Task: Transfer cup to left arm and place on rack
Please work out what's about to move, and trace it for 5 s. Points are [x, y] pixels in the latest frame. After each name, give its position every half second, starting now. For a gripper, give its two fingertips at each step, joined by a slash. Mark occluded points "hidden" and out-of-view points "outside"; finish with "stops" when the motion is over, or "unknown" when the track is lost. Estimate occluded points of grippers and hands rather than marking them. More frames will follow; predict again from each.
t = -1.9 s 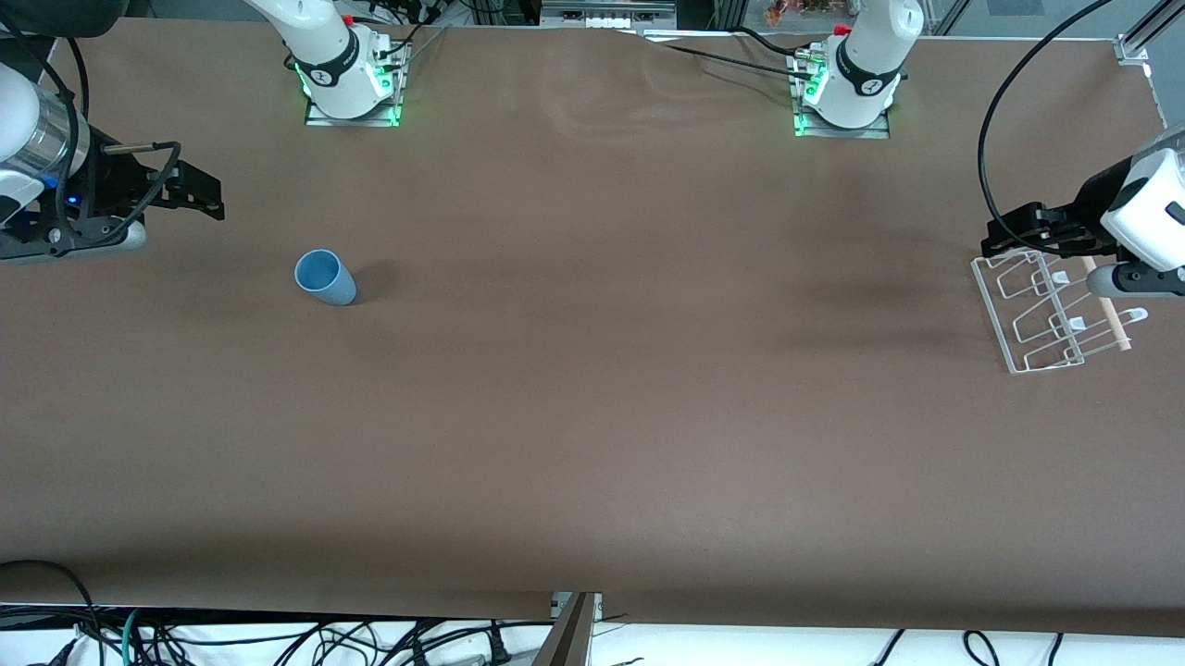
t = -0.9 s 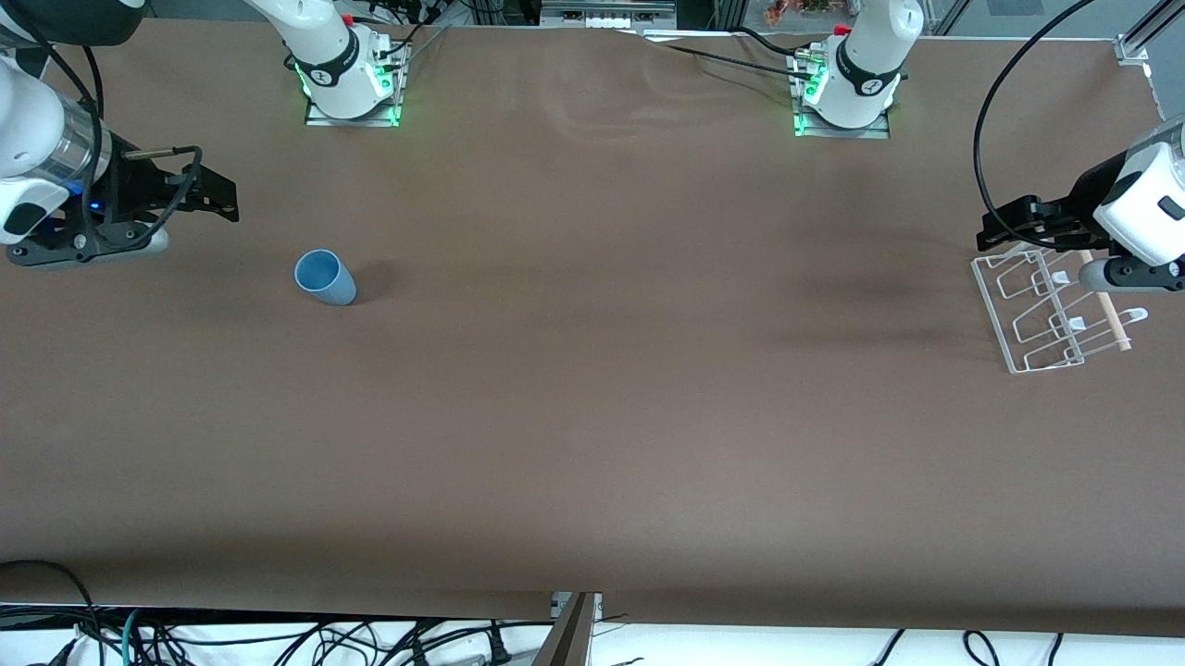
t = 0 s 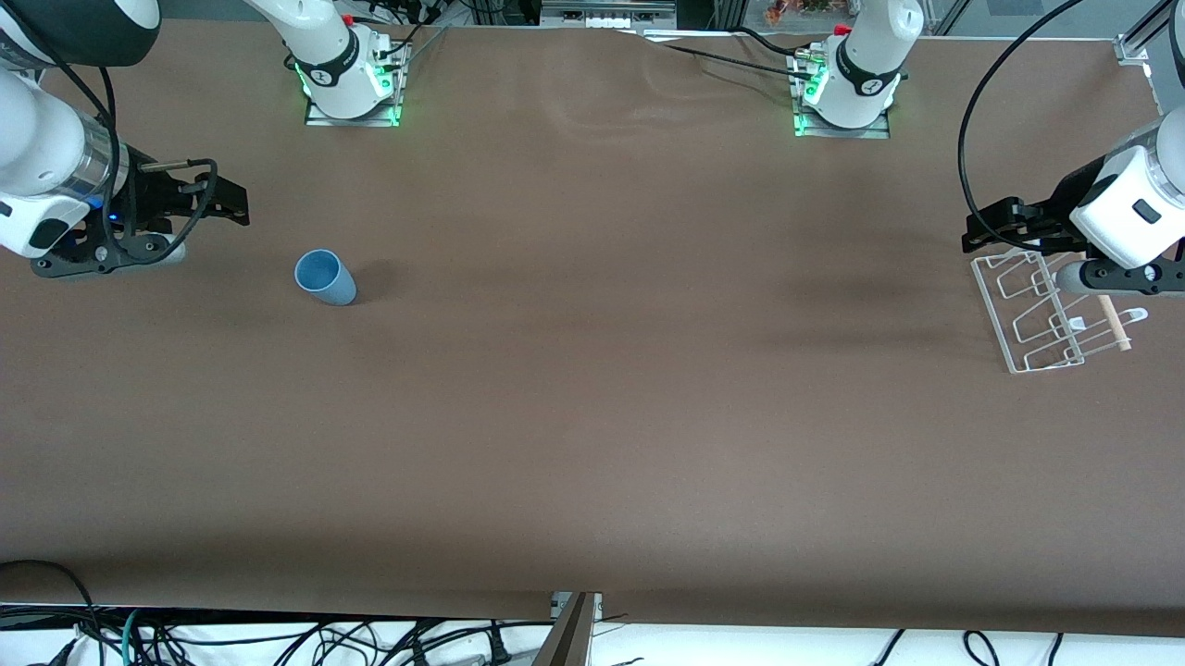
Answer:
blue cup: [326, 278] [326, 278] [326, 278] [326, 278] [326, 278] [326, 278] [326, 278] [326, 278] [349, 272] [372, 267] [419, 259]
robot's left gripper: [965, 244]/[1036, 246] [965, 245]/[1036, 247] [967, 245]/[1038, 247] [963, 244]/[1034, 247] [929, 237]/[1000, 244] [915, 237]/[981, 261] [906, 239]/[964, 277] [910, 252]/[960, 299] [920, 274]/[963, 329] [886, 275]/[919, 336] [835, 263]/[858, 330]
robot's right gripper: [172, 229]/[243, 218] [172, 229]/[242, 218] [185, 244]/[250, 234] [246, 264]/[300, 256] [258, 269]/[310, 261] [256, 276]/[308, 268] [268, 288]/[318, 282] [284, 286]/[322, 282] [302, 286]/[305, 286] [315, 279]/[318, 279] [397, 256]/[400, 256]

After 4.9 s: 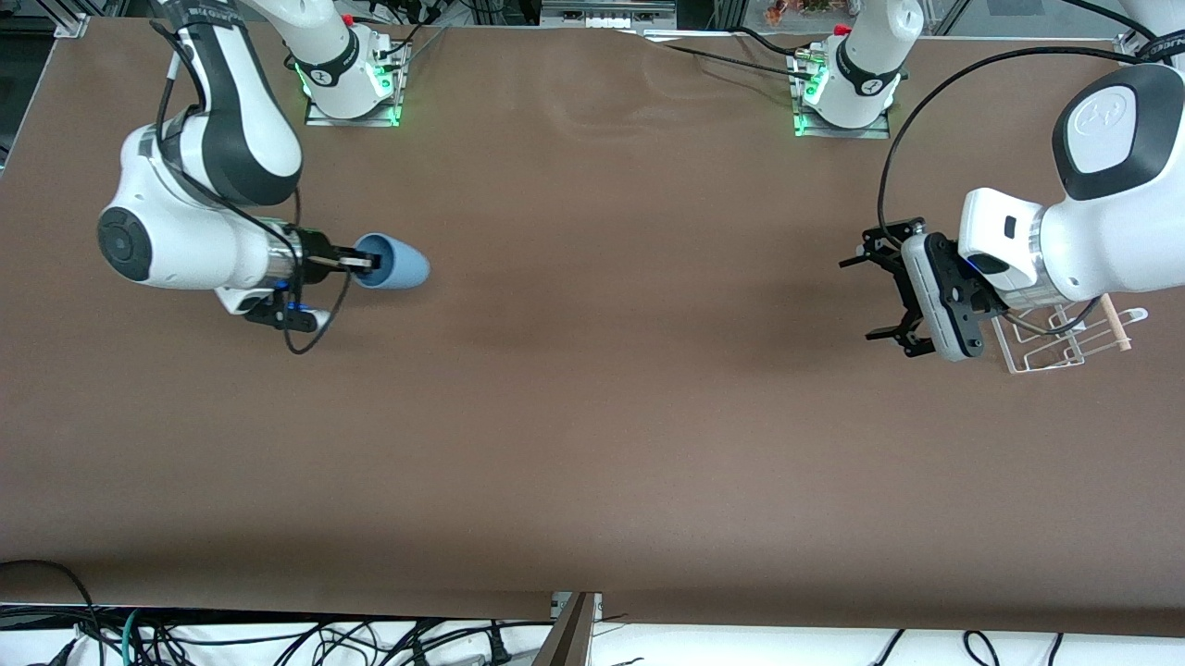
blue cup: [391, 263] [518, 248] [613, 259] [646, 264] [654, 267] [654, 268] [653, 267] [652, 264] [695, 280] [814, 314] [954, 318]
robot's left gripper: [845, 266]/[869, 331] [803, 254]/[821, 325] [790, 246]/[795, 320] [729, 228]/[728, 301] [694, 238]/[693, 307] [663, 241]/[664, 308] [647, 251]/[651, 303] [645, 249]/[649, 300] [677, 257]/[682, 309] [789, 289]/[798, 338] [962, 303]/[978, 349]
robot's right gripper: [372, 260]/[375, 261] [498, 238]/[500, 240] [612, 240]/[614, 243] [641, 242]/[642, 244] [649, 245]/[650, 248] [650, 245]/[651, 248] [651, 242]/[652, 245] [640, 235]/[650, 264] [536, 236]/[554, 299] [331, 183]/[356, 232] [240, 153]/[284, 175]

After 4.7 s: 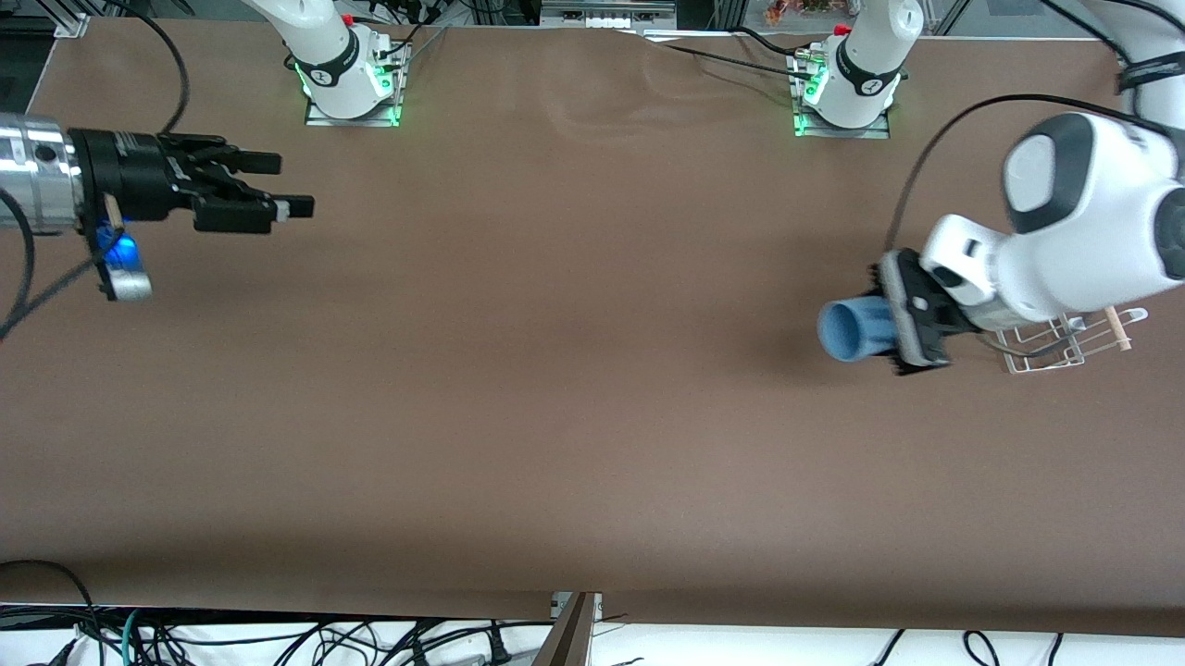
blue cup: [865, 327] [1001, 313] [1137, 299] [1155, 292] [1145, 287] [1121, 281] [1100, 272] stops
robot's left gripper: [853, 302]/[865, 350] [1016, 305]/[1035, 351] [1149, 284]/[1166, 333] [1169, 275]/[1174, 322] [1152, 269]/[1157, 314] [1126, 264]/[1131, 307] [1110, 253]/[1115, 296] [1113, 257]/[1118, 299] stops
robot's right gripper: [286, 166]/[316, 207] [222, 162]/[272, 179] [187, 218]/[250, 217] [155, 227]/[225, 224] [153, 233]/[224, 227] [144, 234]/[218, 228] stops

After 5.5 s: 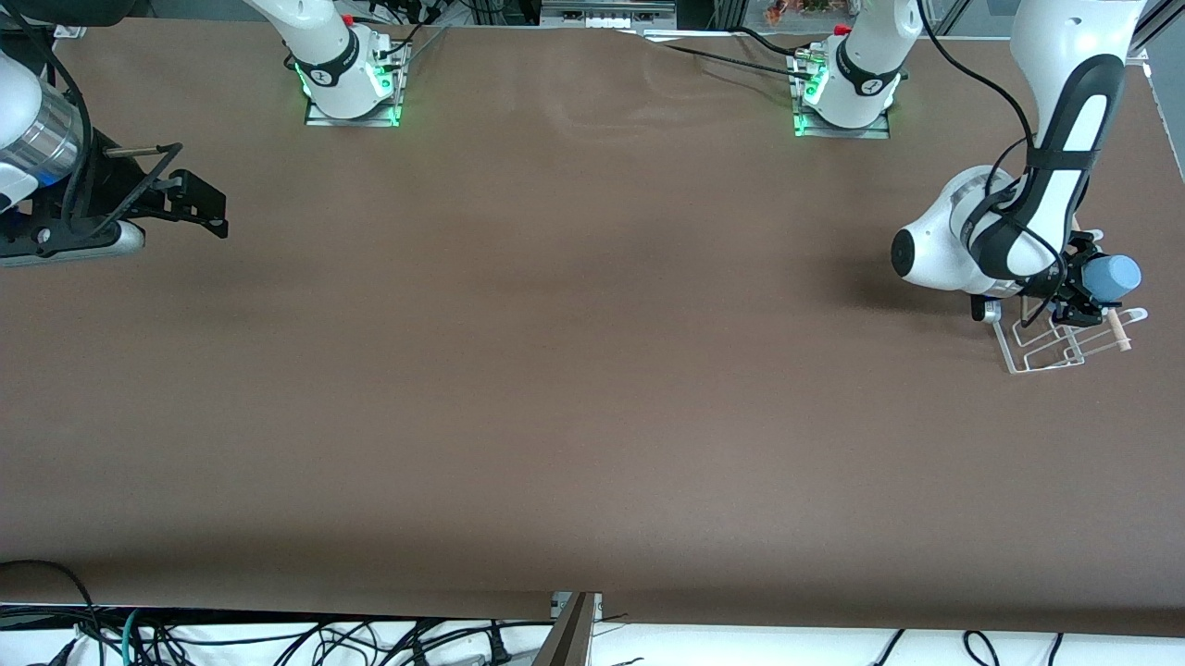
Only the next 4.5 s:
blue cup: [1105, 279] [1104, 276] [1098, 277] [1079, 279] [1059, 281] [1041, 296] [1032, 301] stops
robot's left gripper: [1114, 263]/[1119, 304] [1113, 261]/[1117, 302] [1108, 262]/[1111, 303] [1073, 265]/[1072, 305] [1071, 264]/[1070, 304] [1065, 267]/[1065, 318] [1072, 261]/[1078, 313] [1088, 253]/[1117, 305] [1082, 270]/[1134, 318] [1045, 284]/[1119, 320]

